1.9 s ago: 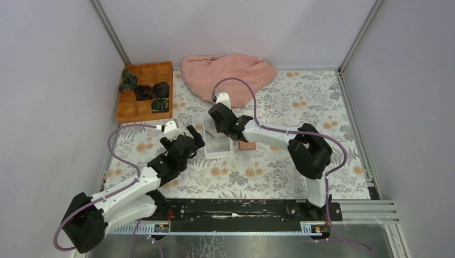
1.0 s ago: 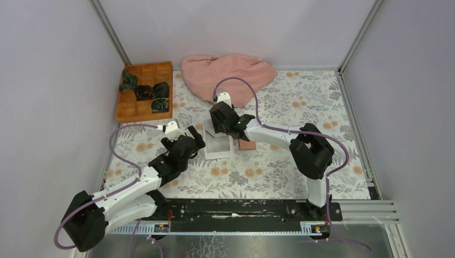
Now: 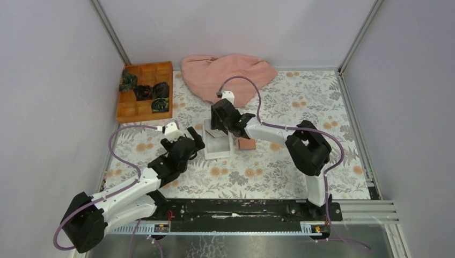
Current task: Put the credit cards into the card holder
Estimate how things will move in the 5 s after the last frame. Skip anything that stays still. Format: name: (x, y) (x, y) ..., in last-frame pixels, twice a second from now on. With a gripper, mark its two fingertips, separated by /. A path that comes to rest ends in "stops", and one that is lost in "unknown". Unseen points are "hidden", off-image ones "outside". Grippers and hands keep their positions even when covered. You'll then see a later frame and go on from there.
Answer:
robot's right gripper: (212, 123)/(221, 122) (216, 121)/(219, 121) (217, 122)/(219, 122) (219, 124)/(220, 124) (220, 124)/(222, 124) (220, 125)/(222, 125) (222, 126)/(224, 126) (217, 129)/(226, 127) (219, 130)/(225, 129) (220, 130)/(222, 129) (224, 129)/(226, 129)

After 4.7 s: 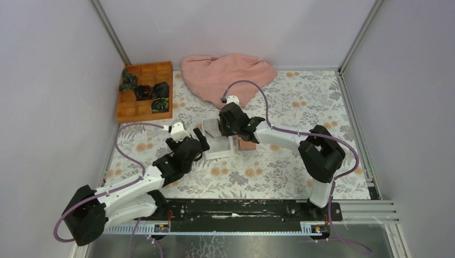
black credit card: (223, 127) (223, 127) hidden hidden hidden hidden (238, 135) (236, 138) (235, 141) stops
robot's left gripper: (187, 143)/(205, 137) (188, 143)/(206, 137) (188, 143)/(206, 137) (188, 143)/(206, 137) (187, 136)/(205, 129) (191, 128)/(209, 121) (223, 133)/(235, 122) (230, 145)/(238, 131) (233, 142)/(236, 134) (233, 138)/(234, 137) (235, 138)/(235, 137)
robot's right gripper: (221, 129)/(223, 129) (225, 129)/(227, 129) (225, 125)/(227, 124) (227, 125)/(227, 125) (229, 122)/(229, 122) (239, 116)/(239, 116) (243, 135)/(243, 135) (237, 142)/(237, 142) (234, 144)/(234, 144) stops

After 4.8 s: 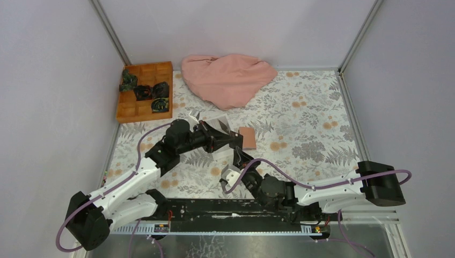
black credit card: (236, 141) (235, 145) (234, 147) (234, 143) (232, 136) (222, 130) (213, 128) (209, 129) stops
robot's left gripper: (234, 138)/(234, 138) (234, 141)/(236, 136) (235, 143)/(235, 143) (234, 139)/(234, 139) (230, 132)/(230, 132) (218, 125)/(218, 125) (209, 126)/(209, 126) stops
robot's right gripper: (235, 147)/(235, 147) (233, 151)/(233, 151) (232, 153)/(232, 153) (229, 155)/(237, 147) (243, 147)/(257, 140) (257, 122)/(257, 122) (242, 131)/(242, 131) (236, 135)/(236, 135) (239, 132)/(239, 132) (240, 138)/(240, 138) (231, 138)/(231, 138)

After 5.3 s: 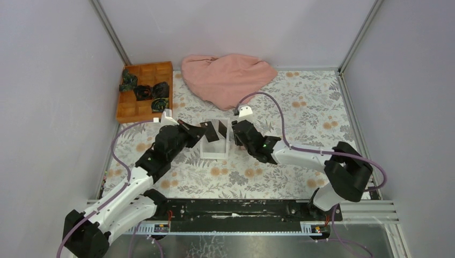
black credit card: (210, 131) (211, 133) (212, 135) (213, 135) (213, 135) (213, 135) (212, 135) (212, 135) (218, 134) (224, 134) (233, 134)
robot's left gripper: (207, 128)/(207, 128) (210, 130)/(210, 130) (210, 132)/(210, 132) (210, 131)/(210, 131) (210, 131)/(210, 131) (210, 131)/(210, 131) (209, 131)/(209, 131) (209, 131)/(209, 131) (209, 131)/(209, 131) (215, 131)/(215, 131) (232, 130)/(232, 130)
robot's right gripper: (236, 132)/(241, 131) (240, 142)/(252, 138) (241, 144)/(252, 140) (242, 143)/(253, 138) (244, 142)/(252, 139) (245, 142)/(252, 139) (245, 142)/(250, 140) (247, 140)/(249, 140) (251, 137)/(251, 137) (258, 134)/(258, 134) (263, 134)/(263, 134)

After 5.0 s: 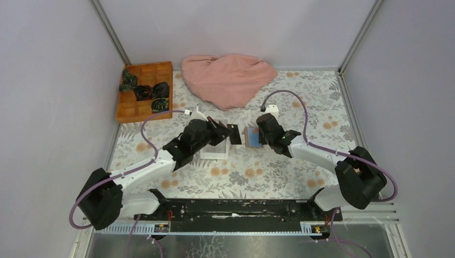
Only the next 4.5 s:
black credit card: (234, 134) (244, 137) (252, 139) (257, 139) (260, 139) (262, 138) stops
brown card holder with blue lining: (254, 138) (256, 139) (259, 139) (262, 139) (265, 138) stops
robot's left gripper: (232, 130)/(232, 130) (243, 132)/(243, 132) (251, 135)/(251, 135) (256, 134)/(256, 134) (259, 133)/(259, 133) (260, 133)/(260, 133) stops
robot's right gripper: (263, 135)/(263, 135) (265, 136)/(265, 136) (268, 136)/(268, 136) (271, 136)/(271, 136) (277, 136)/(277, 136) (281, 140)/(281, 140) stops

